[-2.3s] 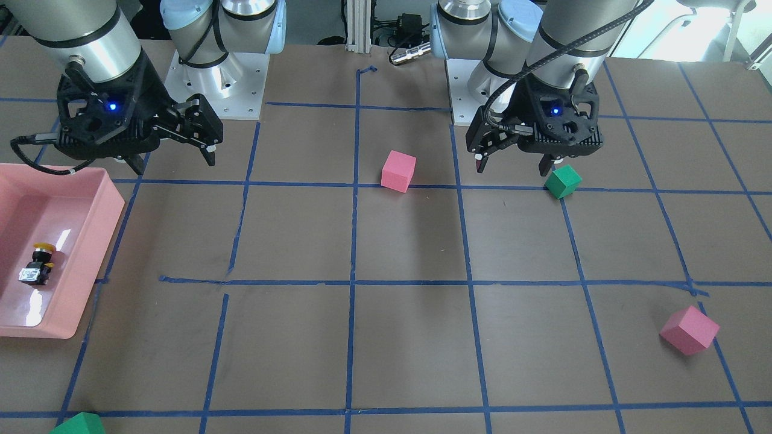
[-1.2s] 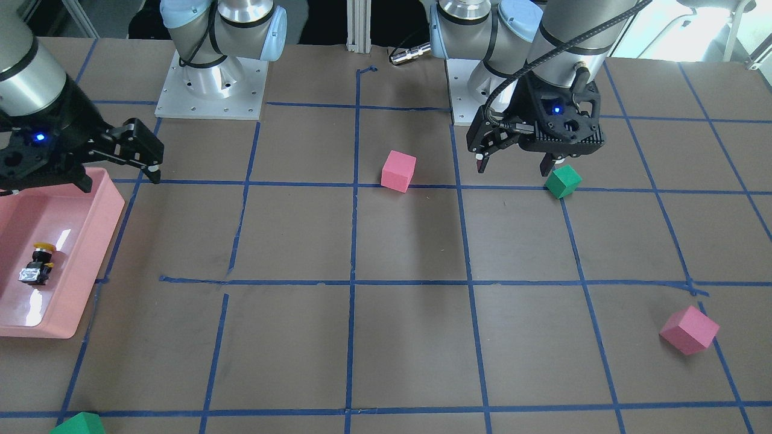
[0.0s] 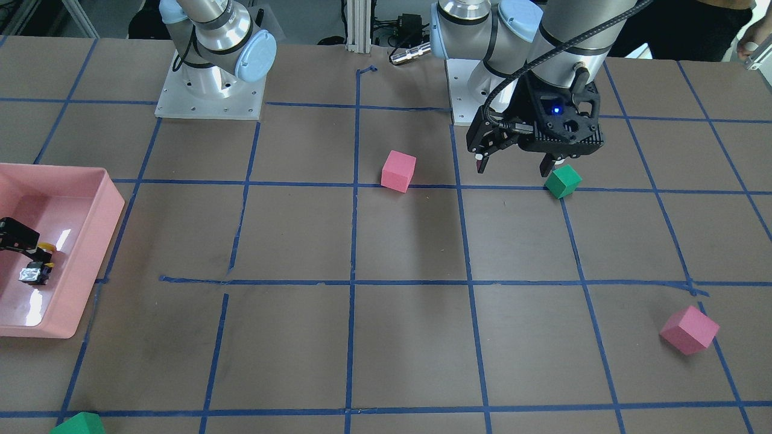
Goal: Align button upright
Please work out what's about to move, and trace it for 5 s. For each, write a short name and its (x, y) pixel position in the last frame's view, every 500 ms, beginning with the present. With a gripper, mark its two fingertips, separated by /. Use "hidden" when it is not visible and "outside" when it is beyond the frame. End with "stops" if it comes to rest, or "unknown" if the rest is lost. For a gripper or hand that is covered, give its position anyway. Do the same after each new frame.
yellow-capped black push button: (39, 264) (39, 264) (39, 264) (39, 264) (39, 264) (39, 264) (39, 264) (35, 261) (25, 252) (16, 244) (46, 241)
robot's right gripper: (38, 257)/outside (40, 260)/outside (46, 261)/outside (49, 265)/outside (51, 274)/(2, 277) (55, 275)/(7, 279) (60, 273)/(14, 277) (59, 271)/(33, 273) (53, 269)/(32, 271) (34, 255)/(10, 257) (42, 243)/(16, 247)

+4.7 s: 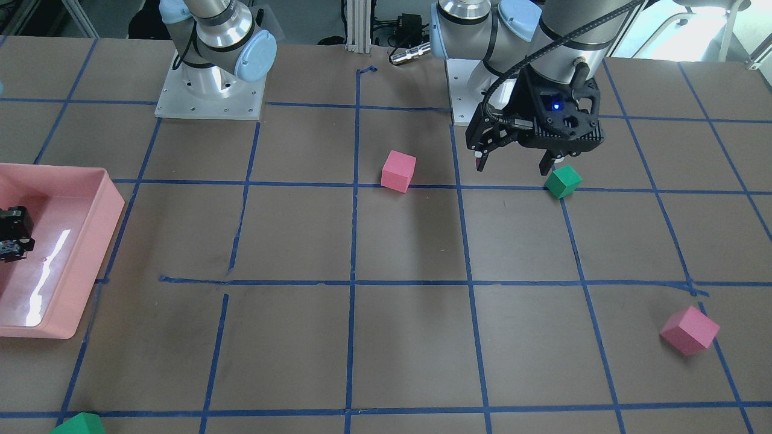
yellow-capped black push button: (12, 241) (66, 240) (183, 241) (276, 248) (313, 258) (349, 268) stops
robot's left gripper: (538, 172)/(481, 168) (538, 173)/(481, 169) (537, 173)/(480, 170) (537, 173)/(480, 170) (537, 173)/(479, 170) (537, 174)/(480, 170) (538, 172)/(480, 169) (538, 173)/(481, 169) (538, 171)/(480, 168) (527, 173)/(471, 169) (516, 152)/(464, 148)
robot's right gripper: (31, 248)/(6, 250) (65, 243)/(40, 247) (202, 244)/(177, 247) (317, 251)/(294, 252) (351, 263)/(330, 263) (359, 273)/(339, 273) (361, 277)/(342, 277) (362, 277)/(343, 278) (361, 276)/(342, 277) (364, 272)/(336, 272) (354, 262)/(309, 263)

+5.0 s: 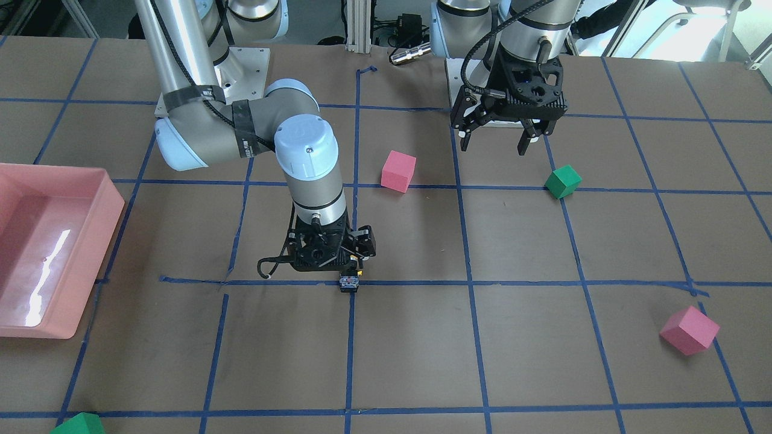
robot's left gripper: (517, 153)/(465, 150) (504, 163)/(455, 159) (471, 175)/(421, 168) (449, 188)/(402, 179) (441, 200)/(393, 190) (424, 217)/(378, 204) (399, 225)/(357, 212) (375, 241)/(334, 228) (383, 253)/(342, 249) (369, 262)/(328, 259) (365, 263)/(330, 261)
robot's right gripper: (358, 263)/(313, 264) (268, 241)/(216, 242) (223, 182)/(163, 184) (228, 167)/(167, 169) (229, 167)/(168, 169) (230, 168)/(169, 171) (231, 170)/(171, 173) (232, 173)/(172, 176) stops

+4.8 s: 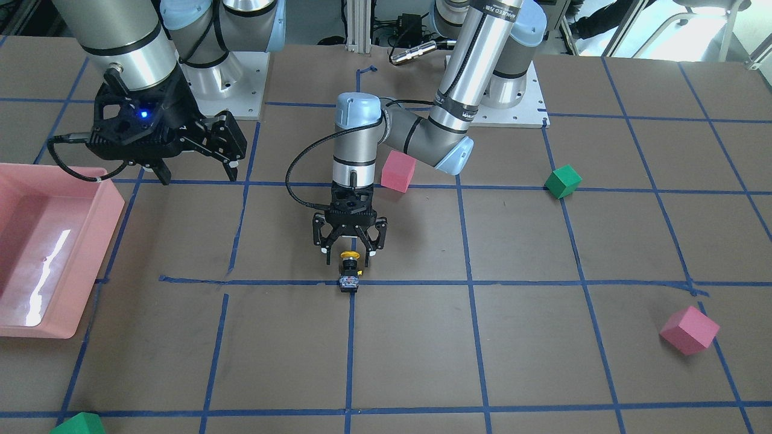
yellow-capped black push button: (350, 271) (350, 271) (350, 271) (350, 271) (349, 271) (349, 271) (347, 271) (342, 270) (363, 265) (383, 252) (395, 235)
robot's left gripper: (366, 263)/(329, 261) (366, 260)/(332, 258) (363, 256)/(329, 253) (364, 255)/(332, 253) (360, 257)/(335, 254) (359, 257)/(337, 255) (356, 257)/(338, 256) (348, 256)/(328, 254) (362, 254)/(342, 251) (394, 233)/(372, 231) (405, 211)/(383, 208)

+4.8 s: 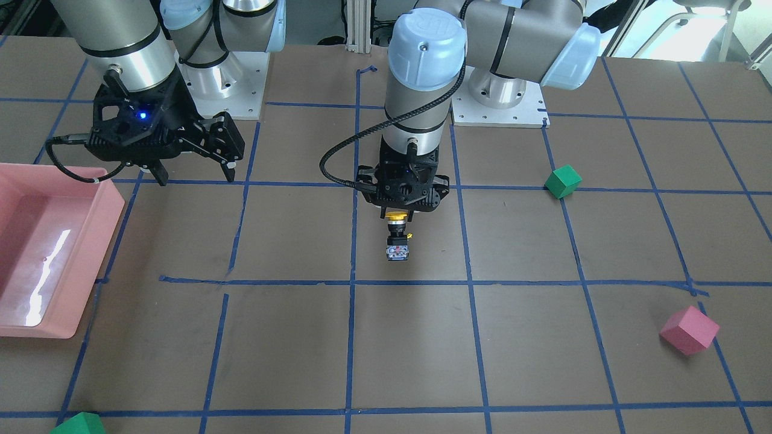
yellow-capped black push button: (397, 236) (393, 234) (389, 232) (385, 229) (376, 243) (367, 257) (361, 265) (360, 268) stops
robot's left gripper: (407, 217)/(384, 215) (399, 202)/(376, 199) (403, 191)/(380, 189) (396, 205)/(375, 204) (386, 236)/(366, 235) (377, 249)/(357, 249) (372, 250)/(353, 250) (376, 250)/(348, 249) (391, 240)/(351, 235) (441, 246)/(387, 238) (484, 270)/(425, 265)

